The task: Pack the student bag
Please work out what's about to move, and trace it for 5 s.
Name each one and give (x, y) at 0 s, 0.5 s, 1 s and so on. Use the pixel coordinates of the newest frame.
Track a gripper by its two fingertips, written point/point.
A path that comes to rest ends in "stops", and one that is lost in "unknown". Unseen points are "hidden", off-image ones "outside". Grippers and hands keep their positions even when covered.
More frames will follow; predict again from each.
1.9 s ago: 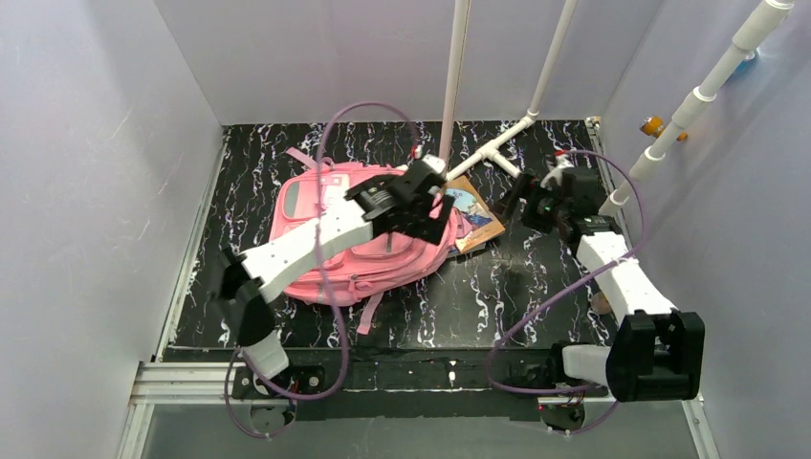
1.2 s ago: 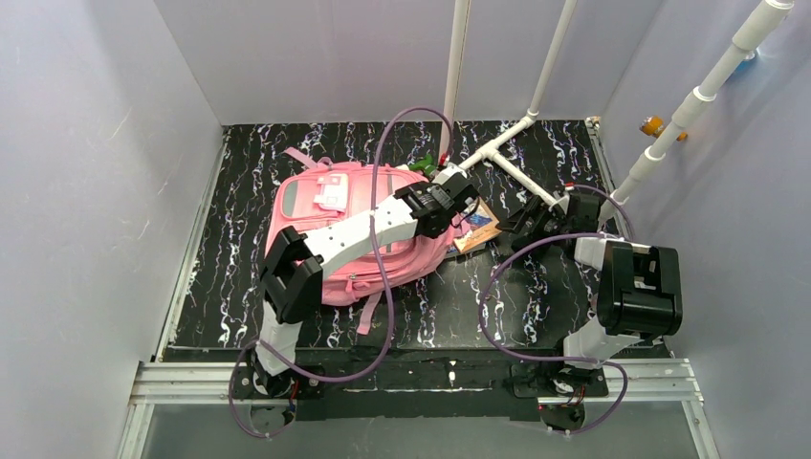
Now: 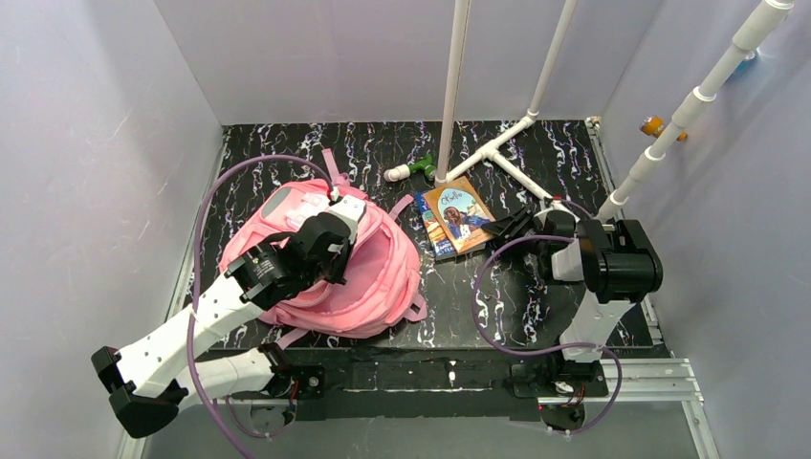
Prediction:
orange Othello book: (461, 214) (462, 219) (462, 226) (460, 228) (460, 228) (458, 227) (463, 203) (438, 181) (396, 162) (395, 173) (418, 228)
robot's left gripper: (346, 259)/(347, 259) (350, 259)/(351, 260) (354, 260)/(355, 261) (355, 261)/(356, 262) (362, 266)/(365, 268) (367, 270)/(373, 273) (369, 260)/(396, 273) (382, 223)/(406, 213) (384, 193)/(395, 183) (385, 202)/(385, 202) (395, 258)/(395, 258)
robot's right gripper: (484, 224)/(488, 233) (484, 224)/(486, 228) (485, 247)/(494, 255) (458, 281)/(468, 283) (480, 251)/(495, 259) (476, 251)/(478, 253) (481, 236)/(481, 236) (444, 192)/(444, 193) (403, 197)/(403, 197) (409, 205)/(412, 215) (447, 222)/(450, 222)

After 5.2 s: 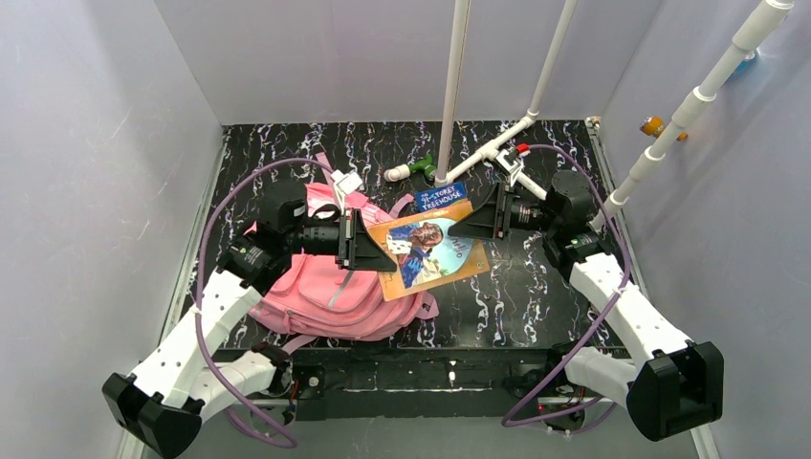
pink backpack: (328, 262) (328, 262) (328, 262) (328, 262) (328, 262) (328, 262) (328, 262) (332, 265) (337, 268) (348, 276) (349, 276)
orange Othello book: (428, 250) (429, 258) (435, 244) (453, 216) (483, 232) (485, 238) (479, 243) (443, 252) (399, 262) (376, 257) (366, 255)
robot's left gripper: (395, 267)/(395, 267) (393, 272)/(393, 272) (387, 248)/(396, 252) (355, 259)/(386, 269) (378, 265)/(404, 286) (380, 265)/(393, 277) (380, 267)/(388, 275) (368, 251)/(369, 252) (352, 238)/(352, 239) (354, 232)/(355, 232) (360, 231)/(360, 231)
robot's right gripper: (448, 228)/(449, 228) (455, 246)/(453, 245) (452, 243)/(451, 243) (472, 213)/(472, 214) (500, 231)/(501, 232) (498, 236)/(499, 237) (490, 242)/(491, 243) (475, 246)/(476, 247) (412, 260)/(412, 260) (385, 249)/(385, 250) (366, 254)/(367, 255)

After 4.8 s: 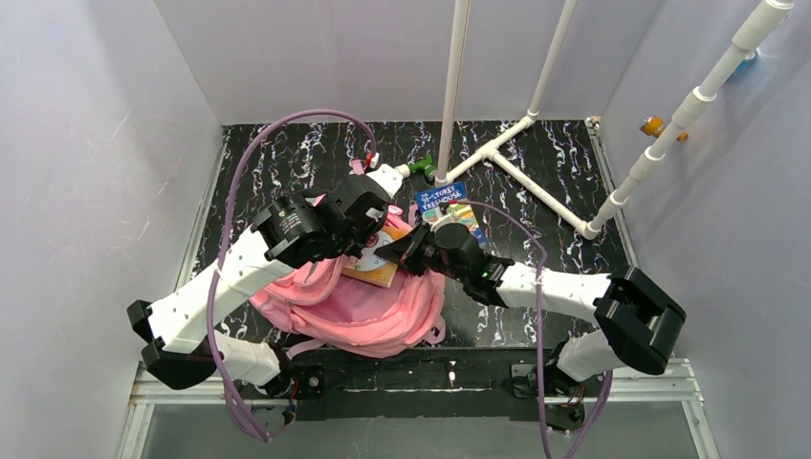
pink backpack: (348, 276) (350, 276) (351, 276) (326, 265) (316, 263) stops
blue Treehouse book: (450, 222) (450, 222) (450, 222) (450, 222) (450, 222) (450, 222) (461, 216) (475, 209) stops
robot's left gripper: (356, 231)/(357, 231) (362, 231)/(363, 232) (366, 236)/(367, 237) (355, 251)/(356, 252) (354, 248)/(378, 263) (384, 246)/(415, 264) (403, 254)/(434, 264) (426, 244)/(456, 240) (429, 239)/(454, 219) (447, 227)/(461, 211) (458, 216)/(462, 212)
robot's right gripper: (377, 251)/(378, 252) (363, 256)/(365, 258) (361, 271)/(382, 272) (459, 233)/(489, 235) (477, 238)/(494, 246) (474, 242)/(482, 246) (474, 242)/(475, 243) (497, 219)/(497, 220) (500, 218)/(500, 220) (499, 220)/(499, 221) (500, 227)/(501, 230)

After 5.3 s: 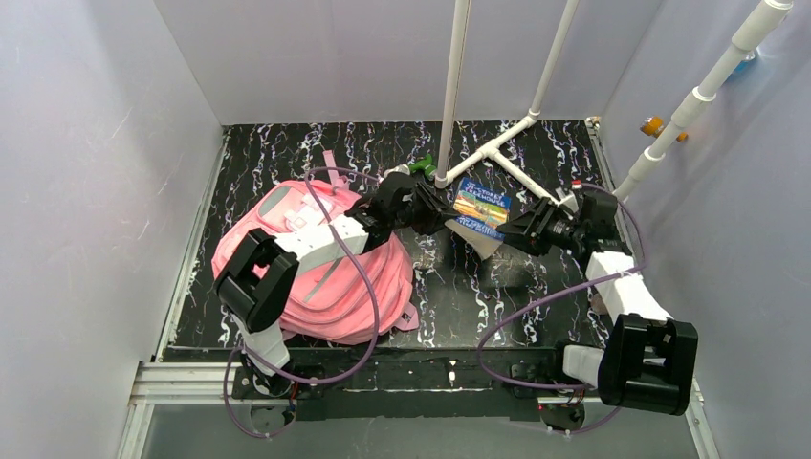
pink backpack: (314, 262) (314, 262) (314, 262) (314, 262) (314, 262) (314, 262) (314, 262) (314, 262) (314, 262) (323, 265) (336, 269)
blue Treehouse book: (480, 212) (468, 240) (443, 275) (439, 273) (441, 267) (443, 262) (452, 255) (466, 250) (469, 252) (448, 256) (418, 261)
robot's left gripper: (456, 219)/(460, 215) (439, 232)/(444, 232) (407, 261)/(410, 264) (401, 254)/(402, 256) (399, 253)/(400, 255) (375, 242)/(395, 249) (357, 254)/(387, 271) (361, 264)/(386, 288) (355, 264)/(372, 280) (357, 269)/(357, 270) (350, 246)/(352, 247)
robot's right gripper: (497, 227)/(502, 237) (479, 229)/(506, 231) (462, 242)/(477, 235) (449, 254)/(450, 248) (454, 259)/(453, 255) (451, 252)/(452, 251) (469, 238)/(474, 240) (485, 234)/(490, 239) (486, 239)/(491, 244) (484, 237)/(489, 242) (439, 235)/(441, 240)

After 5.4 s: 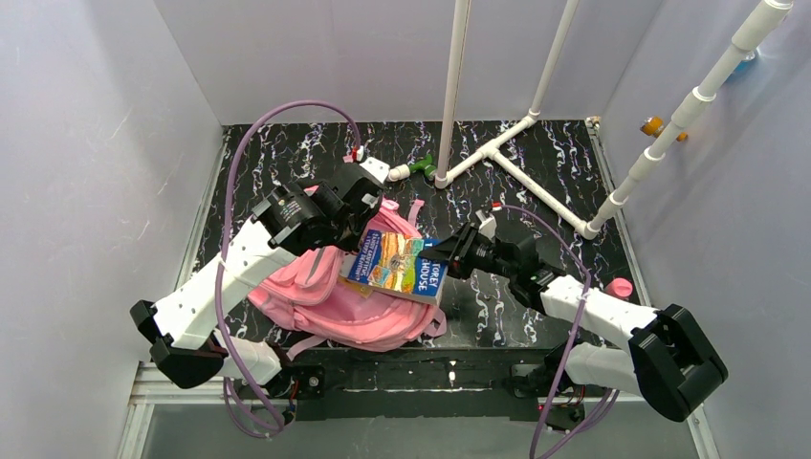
pink backpack: (345, 271) (347, 271) (348, 271) (349, 271) (350, 271) (349, 265) (347, 256) (346, 249) stops
blue Treehouse book: (395, 265) (367, 264) (354, 256) (350, 252) (353, 251) hidden hidden hidden hidden hidden hidden
robot's left gripper: (352, 232)/(353, 233) (362, 235)/(363, 235) (367, 237)/(369, 237) (368, 236)/(369, 236) (371, 235)/(372, 236) (391, 238)/(392, 239) (385, 234)/(405, 241) (326, 218)/(362, 227) (285, 218)/(326, 227) (300, 228)/(337, 244) (292, 231)/(328, 249)
robot's right gripper: (420, 253)/(423, 259) (382, 249)/(386, 254) (362, 230)/(366, 235) (355, 238)/(367, 248) (403, 273)/(430, 271) (422, 292)/(440, 290) (427, 243)/(432, 245) (432, 225)/(450, 225) (351, 304)/(371, 297) (327, 308)/(343, 306) (326, 301)/(338, 300)

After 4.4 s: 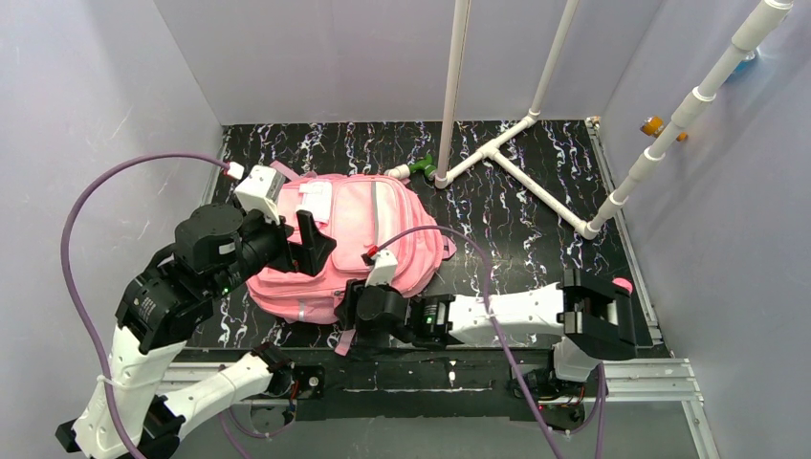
pink backpack: (346, 249) (346, 249) (346, 249) (346, 249) (347, 249) (351, 249) (354, 248) (357, 246) (364, 236) (369, 232) (371, 232)
robot's left gripper: (296, 225)/(334, 239) (295, 230)/(331, 248) (294, 231)/(330, 250) (294, 232)/(330, 251) (295, 236)/(330, 255) (298, 248)/(335, 251) (303, 272)/(321, 269) (308, 274)/(316, 271) (309, 268)/(316, 264) (318, 263)/(324, 260) (320, 264)/(343, 262)
robot's right gripper: (334, 310)/(354, 307) (324, 301)/(336, 300) (333, 299)/(347, 298) (329, 297)/(341, 294) (338, 293)/(338, 293) (352, 297)/(353, 297) (360, 295)/(361, 294) (374, 296)/(375, 296) (392, 282)/(392, 281) (420, 265)/(420, 265) (419, 268)/(419, 268)

